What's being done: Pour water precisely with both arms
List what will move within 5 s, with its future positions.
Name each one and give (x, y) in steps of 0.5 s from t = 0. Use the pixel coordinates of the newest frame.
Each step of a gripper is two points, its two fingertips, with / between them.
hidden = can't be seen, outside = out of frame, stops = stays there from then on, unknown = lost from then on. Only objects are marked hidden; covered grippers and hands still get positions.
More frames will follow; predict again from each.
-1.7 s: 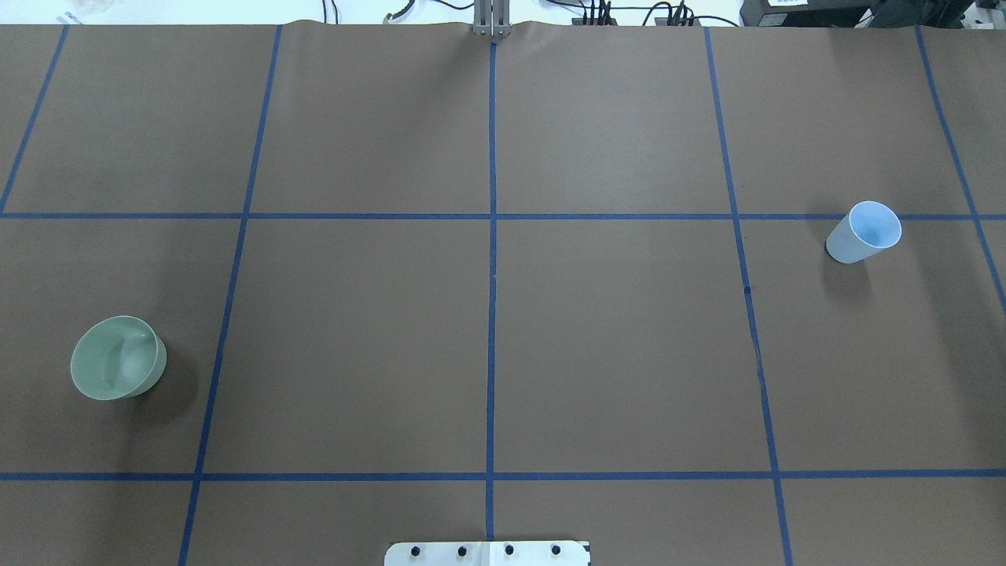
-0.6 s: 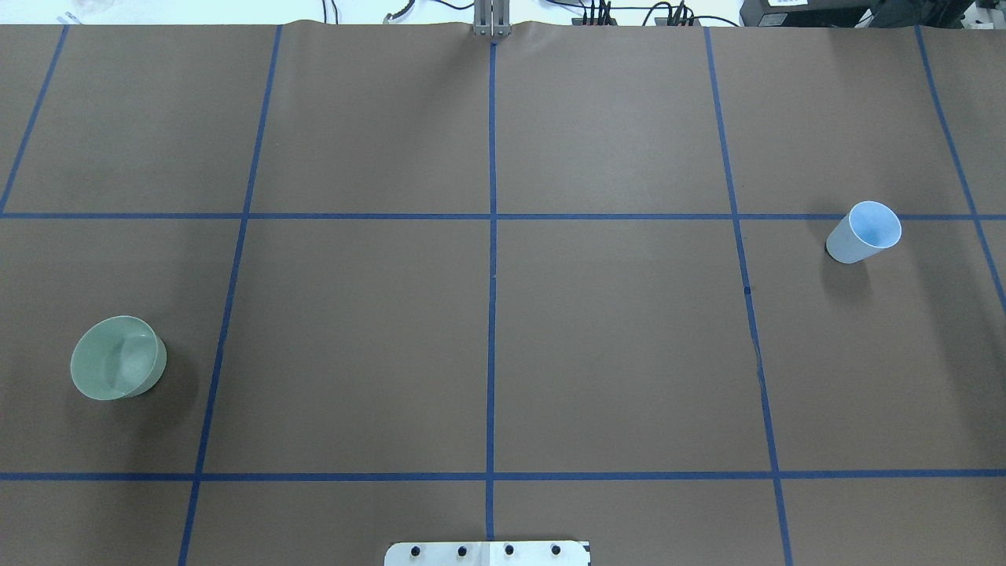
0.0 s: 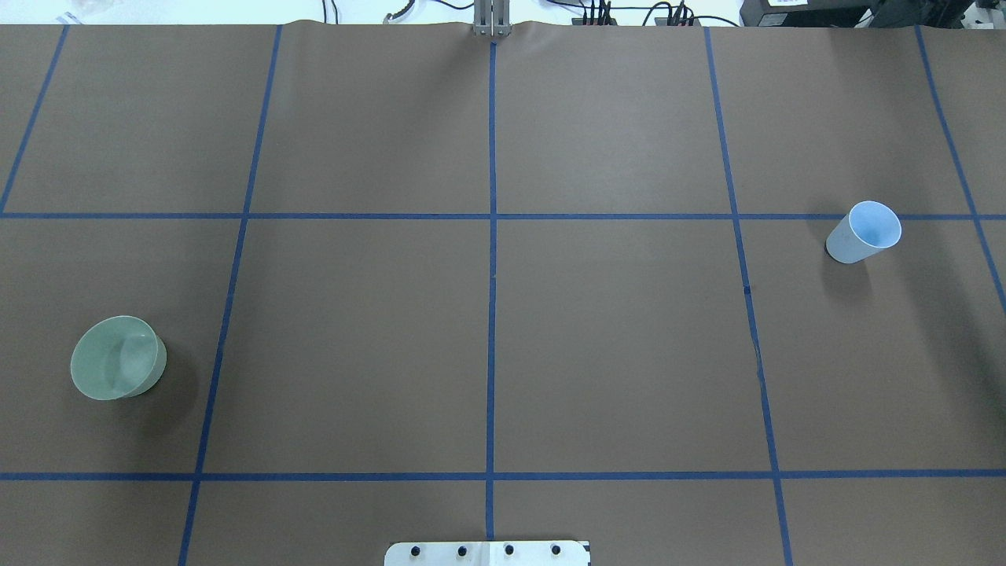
pale green bowl: (118, 358) (118, 358) (118, 358) (118, 358) (123, 356) (133, 351) (143, 346) (222, 305) (389, 253) (481, 257) (498, 268)
robot's left gripper: outside outside outside outside/(40, 287) (41, 317)/(90, 329) (78, 334)/(112, 344) (113, 336)/(114, 336) (185, 298)/(186, 298) (356, 251)/(358, 251) (453, 253)/(454, 253) (462, 267)/(467, 267)

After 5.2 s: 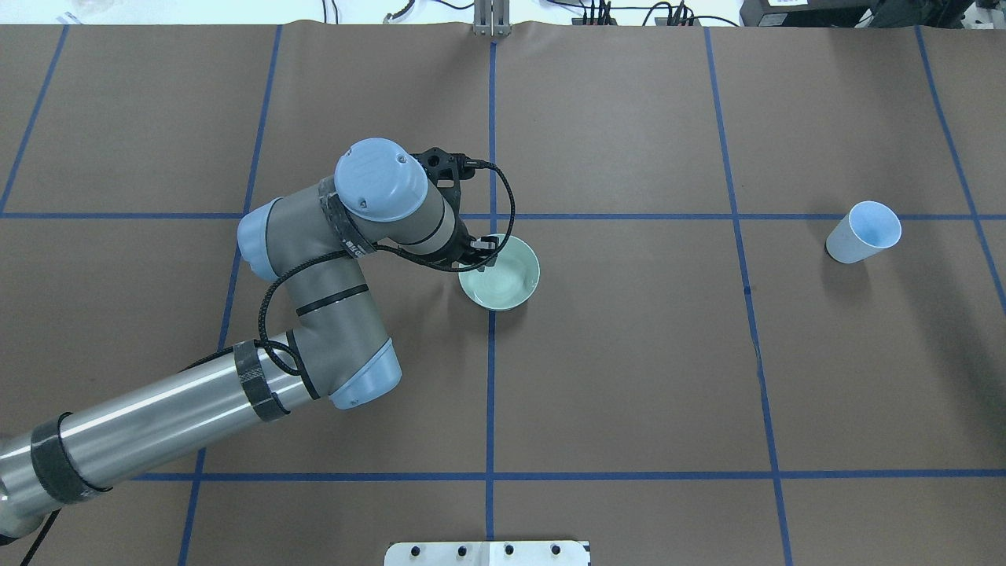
robot's left gripper: (456, 264)/(476, 265) (389, 221)/(449, 224) (172, 172)/(232, 191) outside outside outside stops
robot's right gripper: outside outside (1002, 138)/outside (906, 161)/(978, 170) (823, 197)/(893, 214) (804, 225)/(866, 248) (808, 231)/(867, 255) (821, 231)/(879, 255) (836, 221)/(894, 246) (848, 216)/(905, 241) (856, 215)/(907, 237)

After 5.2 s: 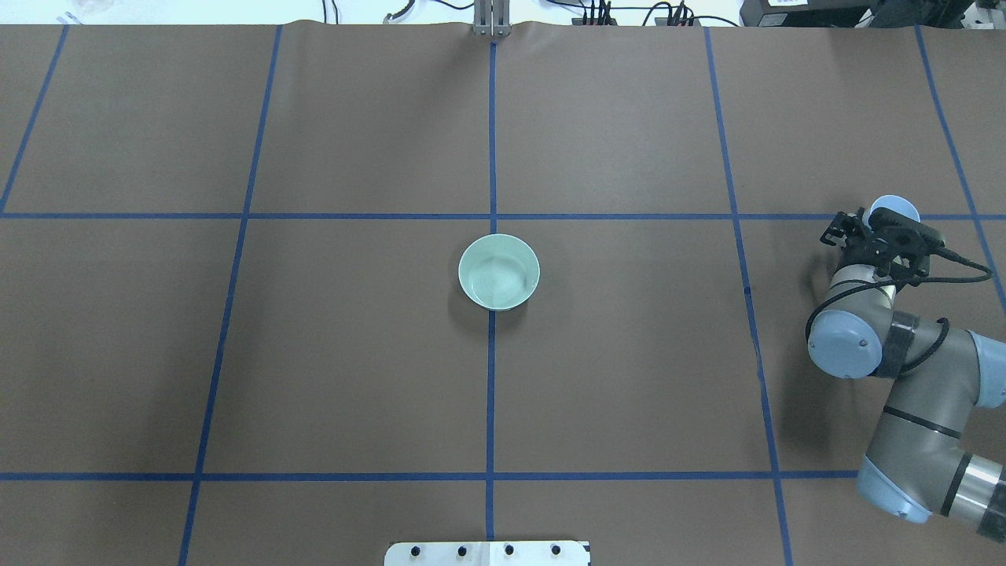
light blue cup: (879, 226) (868, 197) (832, 174) (765, 178) (697, 203) (629, 227) (595, 244) (581, 258) (563, 271) (542, 283) (536, 286)
robot's right gripper: (862, 211)/(905, 231) (856, 183)/(901, 200) (809, 164)/(856, 172) (735, 172)/(779, 164) (664, 204)/(700, 181) (605, 247)/(629, 212) (572, 269)/(587, 228) (561, 283)/(577, 244) (543, 296)/(562, 257) (525, 305)/(548, 266) (520, 305)/(546, 268)

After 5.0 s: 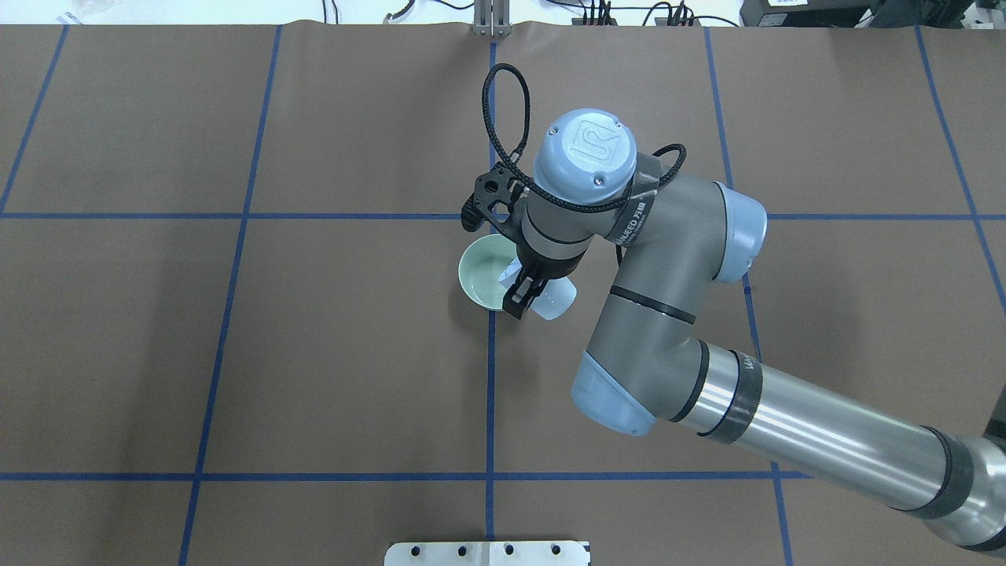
light blue cup: (536, 286) (530, 283) hidden hidden hidden (526, 262) (521, 260) (521, 246) (552, 210) (608, 185) (723, 180)
robot's right gripper: (520, 305)/(546, 268) (512, 302)/(540, 265) (511, 302)/(540, 265) (518, 302)/(549, 265) (511, 292)/(543, 254) (512, 291)/(544, 253) (509, 291)/(542, 253) (499, 270)/(533, 231) (530, 224)/(566, 189) (577, 198)/(618, 175) (691, 187)/(735, 171)

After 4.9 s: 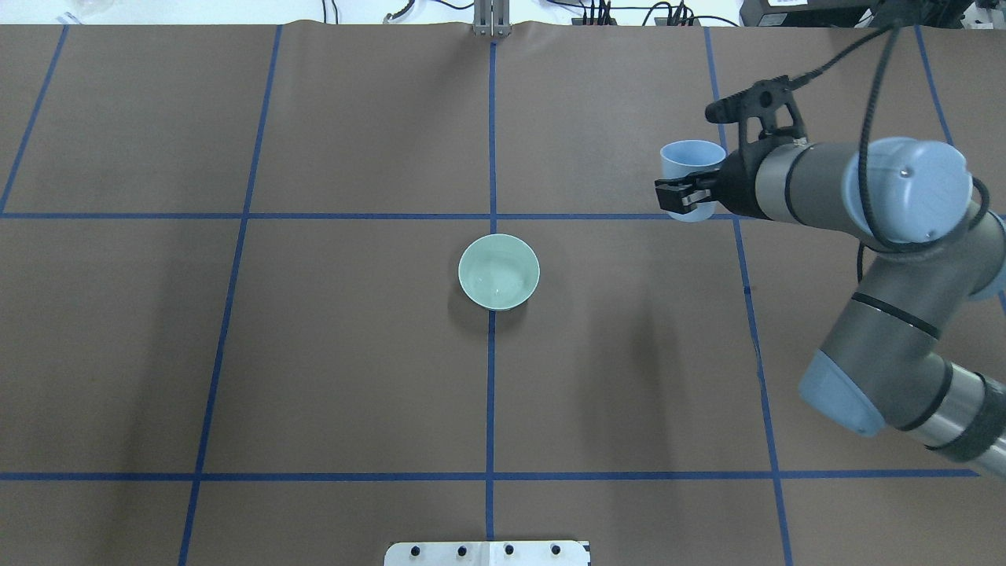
light blue cup: (690, 178) (809, 189) (829, 211) (830, 232) (822, 254) stops
robot's left gripper: outside outside outside outside outside outside outside outside outside outside (47, 154)/(112, 147)
robot's right gripper: (660, 187)/(703, 169) (782, 193)/(829, 183) (808, 203)/(856, 202) (803, 236)/(850, 236) (792, 248)/(836, 247) (782, 246)/(840, 246) (786, 235)/(847, 233) (796, 216)/(859, 213) (814, 180)/(874, 175) (858, 148)/(919, 139) (948, 126)/outside

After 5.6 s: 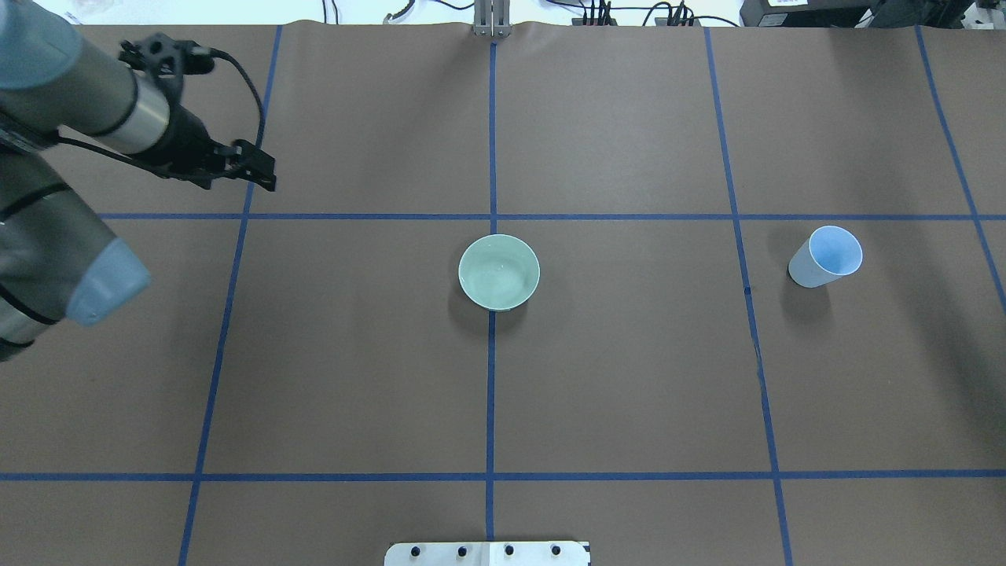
pale green bowl: (500, 272) (500, 272) (500, 272) (500, 272) (501, 272) (497, 260) (412, 245) (269, 239) (157, 237) (137, 246) (117, 256)
robot's left gripper: (209, 179)/(268, 181) (327, 224)/(385, 220) (397, 248)/(453, 236) (427, 268)/(480, 258) (453, 280)/(471, 277) (467, 270)/(468, 270) (396, 238)/(397, 238) (235, 225)/(236, 226) (112, 227)/(114, 228) (90, 237)/(91, 238) (85, 239)/(90, 241)

